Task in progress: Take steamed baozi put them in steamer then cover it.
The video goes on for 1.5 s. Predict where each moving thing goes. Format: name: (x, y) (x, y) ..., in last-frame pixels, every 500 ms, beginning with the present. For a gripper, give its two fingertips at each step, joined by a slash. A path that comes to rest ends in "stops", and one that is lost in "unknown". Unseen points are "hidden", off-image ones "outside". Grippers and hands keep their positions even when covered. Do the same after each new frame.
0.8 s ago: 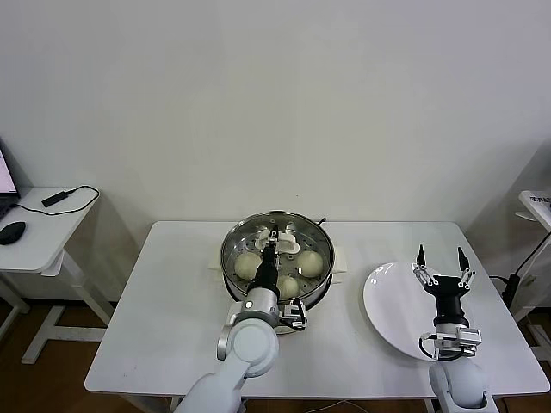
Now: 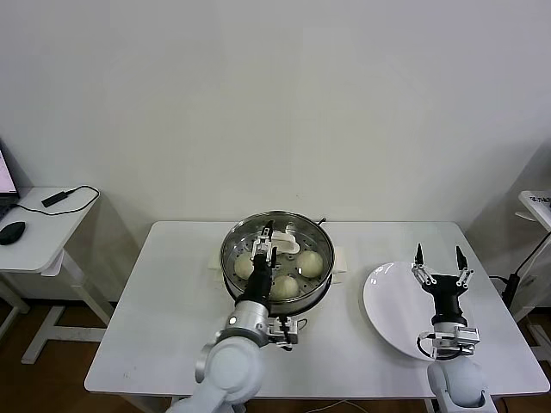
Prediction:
robot's left gripper: (271, 223)/(275, 249) (238, 199)/(262, 225) (203, 209)/(239, 224) (173, 230)/(210, 239)
robot's right gripper: (460, 245)/(421, 242) (454, 251)/(417, 248) (447, 261)/(411, 259) (446, 276)/(410, 273)

